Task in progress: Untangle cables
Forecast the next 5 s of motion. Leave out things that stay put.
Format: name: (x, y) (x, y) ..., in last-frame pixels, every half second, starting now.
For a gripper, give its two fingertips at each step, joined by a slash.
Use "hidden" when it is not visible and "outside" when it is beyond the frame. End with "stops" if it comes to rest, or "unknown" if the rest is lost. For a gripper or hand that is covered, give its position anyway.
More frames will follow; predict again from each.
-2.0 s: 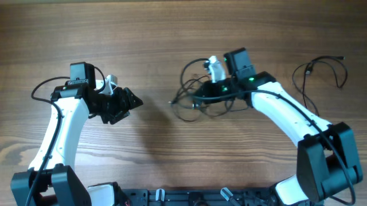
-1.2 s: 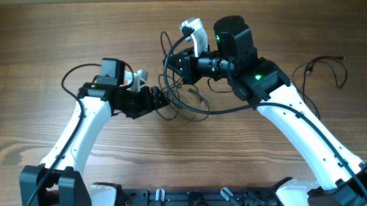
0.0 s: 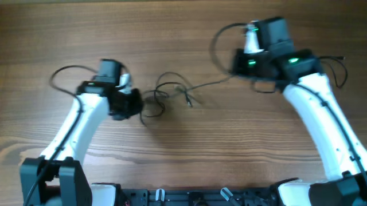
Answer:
thin black cable: (166, 97) (143, 100) (142, 101) (146, 113) (161, 100) (165, 99) (166, 98) (169, 97) (146, 82) (116, 88) (136, 95)
thicker dark grey cable: (213, 85) (252, 98) (259, 100) (268, 106) (233, 97) (244, 107) (260, 107) (263, 105) (265, 105) (272, 49) (320, 58)
robot's left gripper: (141, 109)/(141, 109) (87, 112)/(87, 112) (83, 114)/(83, 114) (66, 122)/(66, 122) (103, 105)/(103, 105) (113, 108)/(113, 108) (112, 108)/(112, 108) (114, 105)/(114, 105) (88, 60)/(88, 60) (81, 65)/(81, 65) (132, 90)/(132, 90)
robot's right gripper: (239, 64)/(240, 64) (314, 74)/(314, 74) (327, 82)/(328, 83) (341, 85)/(342, 86) (249, 71)/(249, 71) (253, 95)/(270, 99) (244, 118)/(254, 121) (246, 119)/(246, 119) (253, 117)/(253, 117) (286, 29)/(286, 29) outside

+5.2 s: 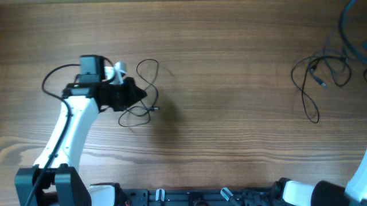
thin black cable: (142, 97) (148, 101) (159, 106) (174, 112) (183, 116) (202, 94) (227, 65) (276, 67) (333, 94) (315, 102) (314, 104)
thicker dark grey cable: (336, 61) (329, 72) (326, 77) stops
robot's left gripper: (146, 94)/(146, 94) (165, 104)/(165, 104) (191, 104)/(196, 106) (143, 103)/(159, 101) (103, 114)/(124, 99) (106, 113)/(124, 100) (106, 113)/(124, 100) (106, 114)/(124, 101) (106, 114)/(124, 101) (107, 113)/(125, 100) (141, 88)/(162, 84)
robot's right gripper: outside (346, 68)/outside (301, 58)/(322, 77) (239, 77)/(266, 82) (198, 120)/(226, 123) (201, 137)/(202, 138) (214, 105)/(214, 105) (350, 28)/(350, 28) (343, 62)/(366, 86) (325, 71)/(346, 94) (255, 67)/(279, 76)

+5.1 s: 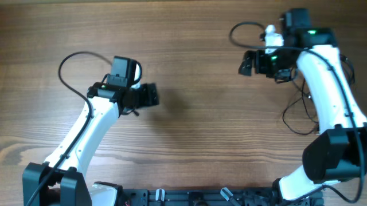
robot's left gripper: (134, 102)/(156, 97) (121, 118)/(141, 111) (105, 119)/(133, 112) (102, 126)/(131, 120) (103, 132)/(131, 125) stops
robot's right gripper: (241, 73)/(268, 76) (242, 92)/(271, 95) (269, 110)/(302, 111) (270, 132)/(303, 133) (270, 132)/(303, 133) (279, 111)/(316, 110) (274, 107)/(310, 104) (271, 106)/(309, 101) (263, 103)/(298, 98) (256, 109)/(289, 102) (260, 108)/(293, 103)

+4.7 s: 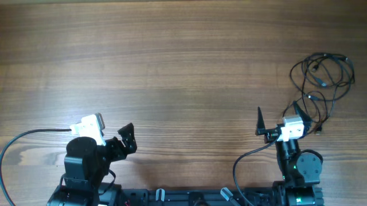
robot's left gripper: (103, 132)/(131, 125) (103, 132)/(131, 125) (103, 132)/(131, 125) (103, 132)/(131, 125) (103, 132)/(131, 125) (103, 132)/(131, 125) (102, 125)/(130, 119) (97, 105)/(124, 103) (103, 109)/(131, 109) stops

